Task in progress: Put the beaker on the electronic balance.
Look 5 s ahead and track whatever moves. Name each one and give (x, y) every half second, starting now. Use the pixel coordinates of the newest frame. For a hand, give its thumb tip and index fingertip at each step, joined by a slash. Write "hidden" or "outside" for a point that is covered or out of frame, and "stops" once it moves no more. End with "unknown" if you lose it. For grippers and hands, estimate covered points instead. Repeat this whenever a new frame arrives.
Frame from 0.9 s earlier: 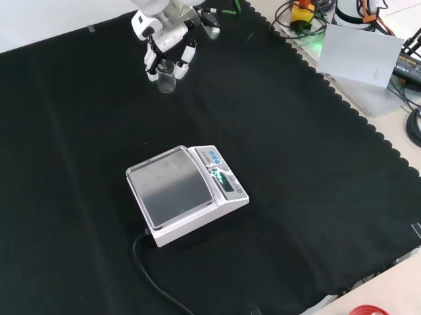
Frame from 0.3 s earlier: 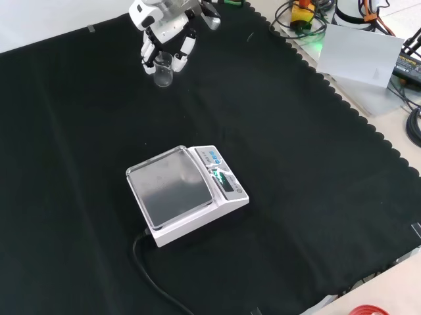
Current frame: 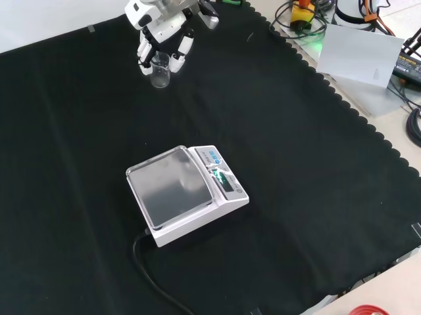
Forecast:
clear glass beaker: (160, 70) (160, 78) (161, 87) (162, 99) (168, 114) (174, 130) (179, 145) (182, 157) (176, 163) (172, 165) (171, 168)
white robot hand: (173, 69)/(148, 72) (174, 76)/(148, 80) (176, 85)/(149, 90) (177, 96)/(150, 103) (184, 110)/(156, 119) (190, 125)/(163, 136) (196, 140)/(169, 153) (198, 152)/(172, 166) (192, 158)/(165, 171) (188, 161)/(161, 175) (186, 165)/(160, 178)

